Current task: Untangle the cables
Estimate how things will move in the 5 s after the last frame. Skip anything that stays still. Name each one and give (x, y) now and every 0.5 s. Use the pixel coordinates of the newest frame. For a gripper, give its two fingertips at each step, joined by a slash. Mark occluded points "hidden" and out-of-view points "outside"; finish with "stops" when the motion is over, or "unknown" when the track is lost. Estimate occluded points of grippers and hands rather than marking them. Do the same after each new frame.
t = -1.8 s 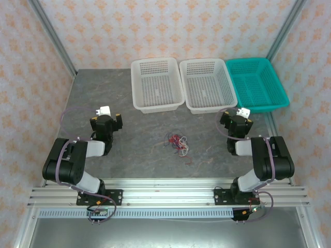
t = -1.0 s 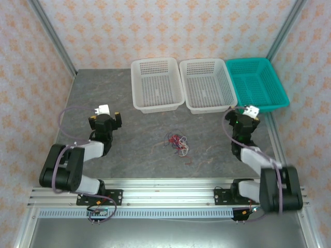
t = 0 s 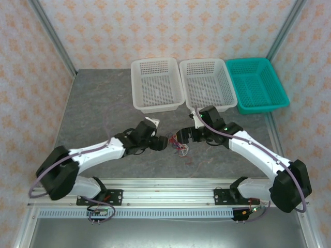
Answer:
thin blue cable: (172, 138) (170, 134) (167, 130) (164, 128) (162, 131) (169, 136) (169, 138) (169, 139) (168, 139) (167, 141) (165, 144)
thin blue cable: (176, 142) (181, 140) (185, 139) (189, 138) (190, 138) (186, 138) (185, 136) (185, 136) (187, 133) stops
tangled red cables: (178, 143) (182, 142) (185, 140) (189, 139) (189, 141) (187, 141) (186, 138) (187, 138) (189, 135) stops
tangled white cables: (183, 146) (185, 145) (188, 144) (191, 143) (192, 144) (191, 143) (191, 142) (191, 141) (192, 139) (192, 137) (190, 137)
robot's left gripper: (153, 137)/(165, 140) (165, 139)/(165, 140) (166, 135)/(166, 135) (129, 118)/(129, 118) (136, 130)/(136, 130) (146, 135)/(159, 141) (162, 122)/(169, 139) (173, 107)/(177, 117) (178, 114)/(178, 114) (168, 110)/(168, 110) (166, 114)/(170, 125)
robot's right gripper: (178, 137)/(194, 133) (180, 140)/(196, 137) (176, 140)/(184, 139) (192, 135)/(201, 138) (192, 134)/(193, 134) (189, 137)/(189, 137) (188, 133)/(188, 133) (189, 135)/(189, 135) (191, 132)/(191, 132) (195, 131)/(195, 131) (190, 134)/(190, 134)

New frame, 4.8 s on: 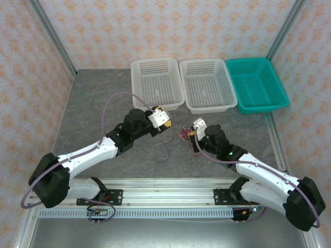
thin blue cable: (165, 144) (165, 145) (165, 145) (162, 136) (156, 120) (150, 104) (150, 82) (153, 56) (158, 77) (156, 90) (155, 90)
thin blue cable: (186, 134) (184, 131) (182, 128) hidden hidden hidden hidden (190, 142) stops
tangled red cables: (188, 136) (186, 133) (184, 130) (185, 131) (188, 136) (191, 141) stops
tangled white cables: (191, 138) (188, 135) (185, 131) (186, 132) (190, 137) (193, 143) stops
robot's left gripper: (163, 110)/(169, 120) (174, 115)/(176, 128) (176, 124)/(177, 124) (169, 110)/(169, 110) (167, 115)/(167, 115) (153, 102)/(153, 102) (135, 79)/(135, 80) (133, 26)/(133, 26) (154, 61)/(154, 61) (141, 75)/(154, 74) (162, 105)/(174, 107)
robot's right gripper: (191, 134)/(191, 134) (189, 132)/(189, 132) (190, 129)/(190, 129) (187, 136)/(190, 135) (180, 124)/(191, 120) (182, 126)/(187, 126) (184, 124)/(197, 124) (195, 116)/(209, 117) (197, 122)/(211, 124) (196, 123)/(211, 124) (188, 129)/(203, 130)

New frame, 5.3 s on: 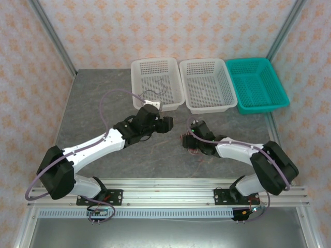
thin blue cable: (190, 142) (183, 140) (176, 138) (172, 135) (174, 140) (176, 144) (177, 146) (178, 142) (179, 137) (181, 134) (181, 133)
tangled red cables: (191, 143) (185, 142) (179, 140) (174, 138) (175, 142) (177, 146) (179, 147) (179, 145) (179, 141) (180, 139) (180, 137)
tangled white cables: (193, 145) (186, 142) (179, 140) (174, 137) (176, 140) (179, 142) (181, 144) (180, 140) (180, 135) (181, 133) (182, 131)
robot's left gripper: (159, 119)/(171, 120) (158, 123)/(169, 121) (162, 124)/(170, 121) (167, 124)/(169, 123) (155, 116)/(155, 116) (152, 133)/(156, 132) (168, 132)/(174, 132) (167, 134)/(174, 133) (167, 134)/(173, 132) (162, 131)/(167, 129) (171, 128)/(175, 127)
robot's right gripper: (185, 141)/(195, 140) (185, 139)/(185, 139) (179, 140)/(179, 140) (178, 138)/(178, 137) (178, 141)/(181, 136) (176, 136)/(190, 130) (189, 138)/(197, 141) (185, 143)/(185, 143) (182, 138)/(182, 138) (189, 129)/(189, 129) (185, 130)/(185, 130)

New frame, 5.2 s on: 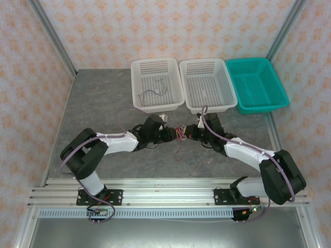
thin blue cable: (180, 132) (181, 132) (180, 131) (182, 132) (184, 133) (185, 134) (178, 134) (171, 133) (166, 134) (165, 138) (172, 141)
tangled red cables: (179, 137) (180, 137) (179, 136) (185, 139) (191, 142) (197, 144) (205, 144) (213, 145) (216, 144) (212, 146) (209, 148)
tangled white cables: (182, 131) (182, 131) (182, 130) (187, 133) (192, 136) (197, 138) (205, 141) (213, 144) (216, 144) (212, 146) (210, 147)
robot's left gripper: (173, 135)/(176, 134) (178, 136)/(178, 136) (178, 137)/(178, 137) (161, 125)/(161, 125) (170, 128)/(170, 128) (167, 128)/(167, 128) (152, 127)/(152, 127) (121, 128)/(121, 128) (110, 132)/(110, 132) (118, 137)/(118, 137) (124, 129)/(134, 126)
robot's right gripper: (185, 130)/(185, 130) (185, 130)/(185, 130) (186, 129)/(186, 129) (216, 139)/(216, 139) (193, 132)/(202, 131) (183, 128)/(193, 125) (197, 133)/(199, 133) (227, 136)/(227, 136) (241, 136)/(242, 137) (228, 133)/(237, 143) (201, 129)/(215, 132)

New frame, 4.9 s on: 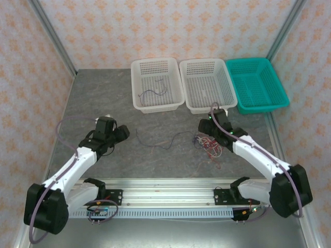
thin blue cable: (172, 141) (171, 142) (169, 145) (168, 148) (153, 142) (138, 136) (136, 133) (145, 72) (162, 66) (164, 83) (163, 90)
tangled red cables: (210, 147) (205, 152) (201, 154) (198, 154) (208, 151) (218, 148) (220, 147) (220, 147) (220, 147) (220, 147) (217, 149)
tangled white cables: (210, 146) (206, 151) (202, 153) (199, 153) (209, 151) (219, 149) (221, 148) (221, 148) (221, 148) (221, 148) (218, 148)
robot's left gripper: (115, 135)/(126, 131) (160, 128)/(171, 135) (171, 132)/(178, 141) (178, 140)/(178, 140) (163, 123)/(163, 123) (126, 120)/(127, 120) (134, 114)/(134, 114) (134, 42)/(135, 42) (153, 37)/(153, 37) (141, 73)/(155, 70) (147, 79)/(163, 81)
robot's right gripper: (204, 124)/(218, 127) (200, 140)/(205, 140) (190, 144)/(191, 144) (192, 141)/(192, 141) (215, 133)/(215, 133) (236, 142)/(238, 144) (222, 118)/(234, 127) (220, 115)/(232, 123) (219, 116)/(230, 125) (219, 119)/(230, 128) (228, 133)/(238, 144)

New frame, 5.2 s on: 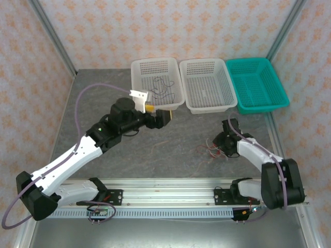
tangled red cables: (215, 150) (191, 150) (177, 149) (177, 149) (177, 149) (177, 149) (177, 149) (179, 149) (200, 146) (192, 148) (187, 150)
tangled white cables: (216, 149) (191, 148) (176, 147) (176, 147) (176, 147) (176, 147) (176, 147) (177, 146) (191, 141) (181, 143) (175, 145)
robot's left gripper: (154, 107)/(170, 111) (144, 120)/(161, 121) (152, 132)/(162, 131) (160, 133)/(165, 132) (163, 135)/(167, 135) (165, 136)/(166, 137) (165, 137)/(165, 137) (160, 125)/(160, 125) (126, 119)/(126, 119) (130, 126)/(130, 126) (132, 125)/(132, 125)
robot's right gripper: (218, 142)/(224, 147) (178, 142)/(180, 142) (180, 130)/(189, 129) (184, 132)/(193, 132) (182, 133)/(192, 134) (182, 134)/(192, 135) (179, 136)/(190, 137) (188, 140)/(188, 140) (217, 138)/(217, 138) (183, 131)/(195, 130) (158, 139)/(166, 132)

